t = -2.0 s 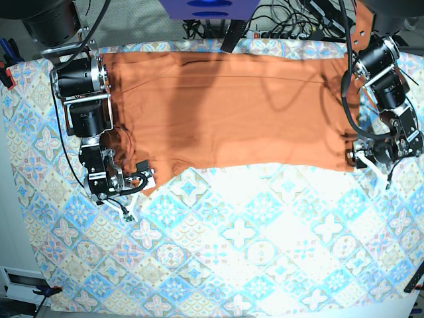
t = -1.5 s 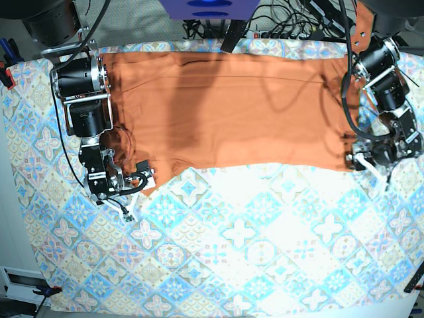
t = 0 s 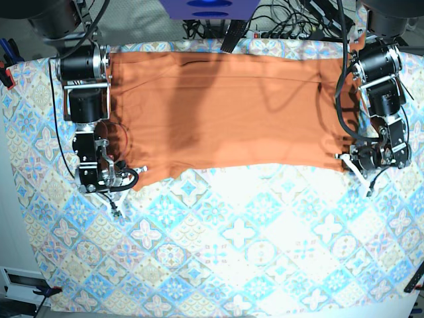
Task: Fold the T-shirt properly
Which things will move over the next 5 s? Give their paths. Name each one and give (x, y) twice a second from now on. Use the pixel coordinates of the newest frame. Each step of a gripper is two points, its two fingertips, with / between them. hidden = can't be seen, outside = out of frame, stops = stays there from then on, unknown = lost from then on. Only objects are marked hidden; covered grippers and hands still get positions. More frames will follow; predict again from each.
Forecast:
orange T-shirt: (227, 112) (226, 111) (224, 109) (224, 109) (224, 109) (224, 108) (226, 107) (227, 105) (227, 99) (228, 95) (228, 93)
robot's left gripper: (339, 151)/(338, 151) (346, 151)/(344, 150) (351, 143)/(349, 142) (351, 145)/(350, 144) (351, 145)/(350, 144) (351, 144)/(350, 143) (352, 143)/(350, 143) (355, 142)/(354, 141) (353, 140)/(352, 139) (351, 135)/(350, 134) (358, 150)/(356, 149)
robot's right gripper: (120, 172)/(118, 173) (115, 162)/(113, 162) (113, 168)/(108, 169) (126, 177)/(105, 182) (131, 163)/(112, 169) (125, 165)/(122, 165) (116, 168)/(114, 168) (110, 151)/(108, 152) (103, 132)/(100, 132) (102, 118)/(99, 118) (98, 112)/(96, 112)

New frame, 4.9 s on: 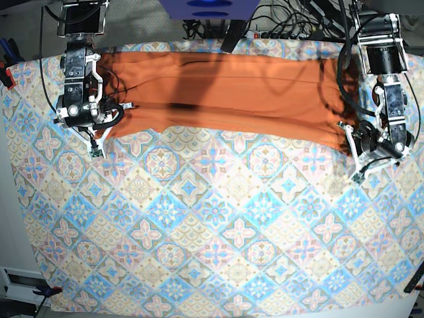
orange T-shirt: (229, 94) (225, 90) (220, 87) (219, 86) (218, 86) (218, 85) stops
robot's left gripper: (357, 143)/(356, 142) (352, 140)/(350, 139) (351, 115)/(350, 113) (355, 101)/(354, 100) (360, 93)/(351, 86) (359, 93)/(351, 86) (374, 93)/(361, 85) (375, 92)/(362, 83) (379, 85)/(365, 79) (381, 79)/(369, 77) (365, 79)/(354, 75)
robot's right gripper: (99, 110)/(96, 110) (99, 106)/(96, 107) (99, 97)/(97, 98) (107, 89)/(104, 90) (115, 83)/(99, 86) (110, 84)/(92, 86) (107, 88)/(89, 89) (105, 89)/(87, 90) (106, 89)/(88, 90) (106, 83)/(88, 85) (106, 82)/(88, 83)

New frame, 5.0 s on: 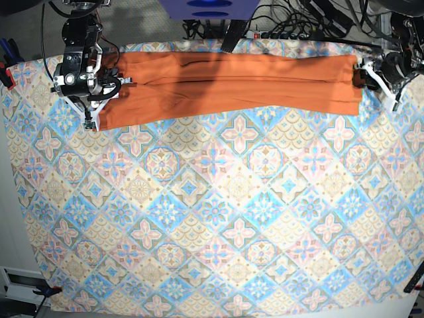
orange T-shirt: (221, 85) (221, 85) (221, 86) (221, 86) (202, 82) (209, 83) (213, 87) (200, 88) (186, 87) (178, 86) (177, 86)
robot's left gripper: (365, 79)/(354, 75) (366, 79)/(348, 75) (352, 84)/(335, 79) (334, 89)/(328, 87) (298, 63)/(296, 62) (328, 84)/(326, 83) (331, 109)/(329, 107) (282, 114)/(280, 112) (232, 95)/(230, 93) (213, 99)/(211, 96) (193, 93)/(192, 89)

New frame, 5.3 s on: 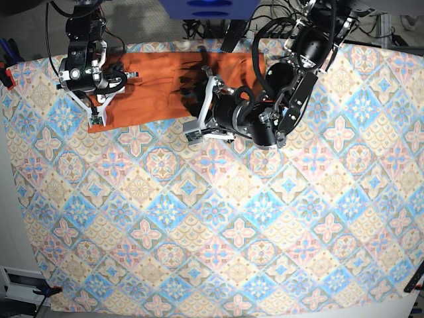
robot's left gripper: (199, 101)/(194, 83) (204, 116)/(196, 100) (222, 93)/(221, 91) (212, 85)/(211, 83) (190, 69)/(190, 67) (180, 116)/(179, 114) (254, 112)/(245, 100) (275, 81)/(265, 71) (257, 77)/(247, 68) (245, 76)/(243, 75) (251, 76)/(249, 75)

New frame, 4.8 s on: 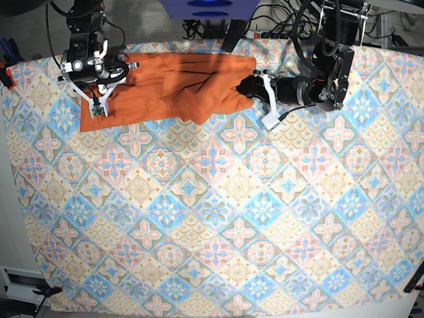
orange T-shirt: (168, 89) (198, 90) (227, 94) (252, 99) (253, 99) (254, 99) (254, 99) (251, 97) (238, 89) stops
robot's left gripper: (246, 78)/(244, 77) (280, 87)/(278, 85) (329, 103)/(327, 102) (341, 104)/(332, 98) (359, 108)/(354, 106) (345, 122)/(344, 121) (315, 122)/(314, 122) (300, 109)/(300, 108) (272, 98)/(271, 97) (268, 98)/(268, 97) (300, 110)/(299, 109)
robot's right gripper: (113, 70)/(95, 72) (101, 69)/(83, 72) (103, 68)/(85, 71) (114, 71)/(96, 74) stops

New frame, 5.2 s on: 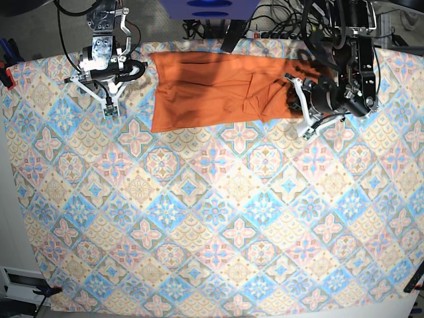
orange T-shirt: (238, 89) (231, 87) (224, 85) stops
robot's left gripper: (294, 96)/(293, 95) (280, 86)/(279, 85) (259, 74)/(258, 74) (260, 97)/(259, 96) (315, 83)/(314, 82) (332, 82)/(325, 76) (347, 90)/(341, 84) (356, 104)/(350, 99) (372, 106)/(365, 101) (375, 103)/(368, 98) (380, 102)/(373, 97)
robot's right gripper: (114, 72)/(96, 75) (114, 71)/(96, 74) (114, 71)/(96, 74) (115, 72)/(97, 74) (121, 78)/(103, 81) (148, 97)/(116, 103) (146, 107)/(114, 108) (150, 112)/(121, 106) (145, 92)/(119, 84) (165, 85)/(139, 80) (183, 80)/(157, 77)

